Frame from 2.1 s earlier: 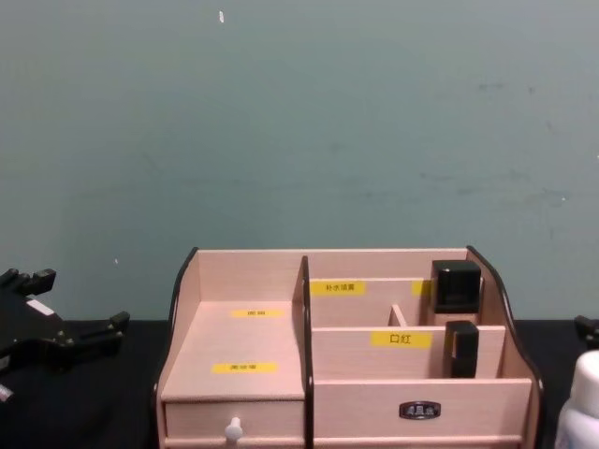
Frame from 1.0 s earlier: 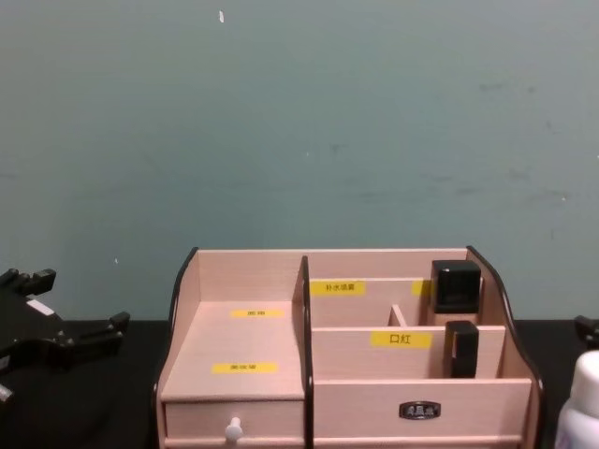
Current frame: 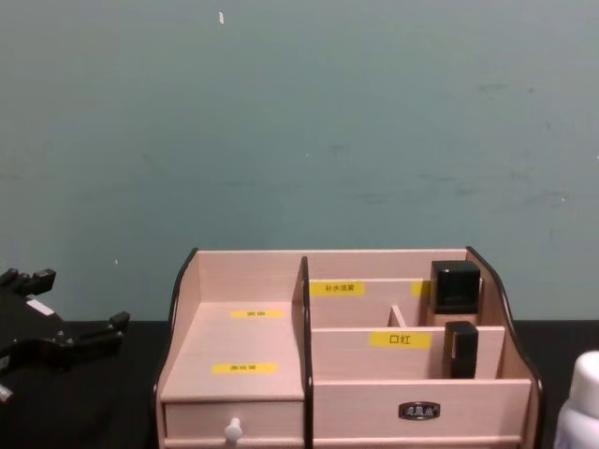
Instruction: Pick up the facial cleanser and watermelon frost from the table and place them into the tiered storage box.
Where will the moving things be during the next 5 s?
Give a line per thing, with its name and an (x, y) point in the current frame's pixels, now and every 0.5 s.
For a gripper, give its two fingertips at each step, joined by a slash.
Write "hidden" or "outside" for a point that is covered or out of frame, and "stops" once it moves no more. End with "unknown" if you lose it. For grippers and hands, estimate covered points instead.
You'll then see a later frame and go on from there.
white spray bottle: (586, 447) (586, 447) (586, 447) (586, 447) (586, 447) (586, 447) (586, 447) (586, 447) (584, 445) (562, 414) (483, 303)
right gripper: outside outside outside outside outside outside outside outside (532, 447)/(592, 427) (507, 417)/(563, 392) (424, 289)/(476, 265)

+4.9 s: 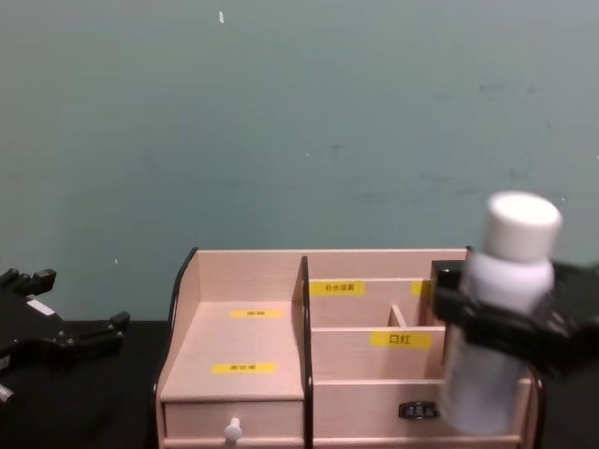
white spray bottle: (499, 315) (419, 252) (379, 228) (367, 235) (367, 260) (370, 291) (371, 295) stops
right gripper: (438, 301)/(491, 277) (366, 240)/(414, 218) (331, 218)/(377, 197) (324, 225)/(369, 204) (324, 249)/(369, 228) (327, 281)/(374, 257) (324, 277)/(383, 250) (329, 281)/(399, 251) (369, 317)/(443, 280) (409, 354)/(487, 309) (455, 407)/(536, 371)

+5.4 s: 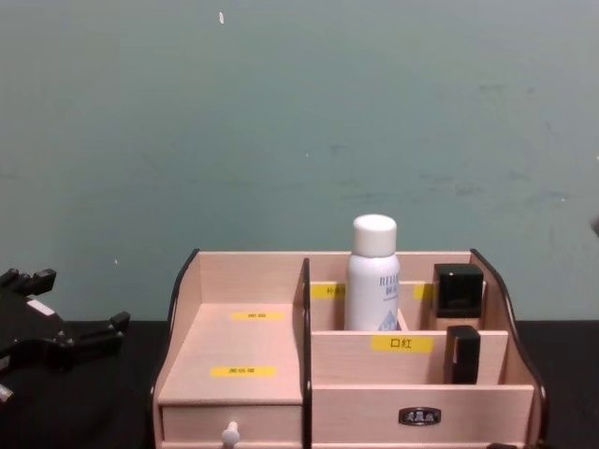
cream jar with blue lid: hidden hidden hidden hidden hidden hidden hidden (341, 395) (298, 351) (254, 303) (251, 299)
right gripper: (491, 447)/(576, 421) outside outside outside outside outside outside (293, 381)/(360, 341) (251, 337)/(313, 301) (209, 289)/(266, 260) (209, 286)/(266, 259)

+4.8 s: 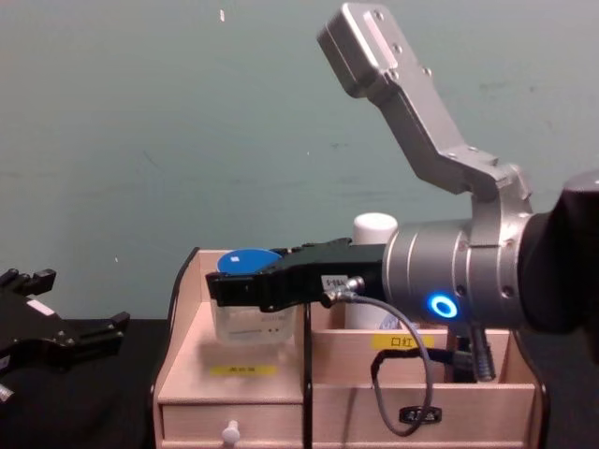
cream jar with blue lid: (253, 298) (248, 301) (244, 305) (245, 313) (245, 320) stops
right gripper: (211, 284)/(268, 258) (206, 288)/(264, 261) (202, 292)/(262, 264) (200, 299)/(269, 268) (200, 298)/(276, 263) (228, 293)/(307, 251) (306, 317)/(384, 265) (443, 289)/(504, 248) (552, 270)/(597, 237) (552, 289)/(597, 255) (552, 309)/(597, 273)

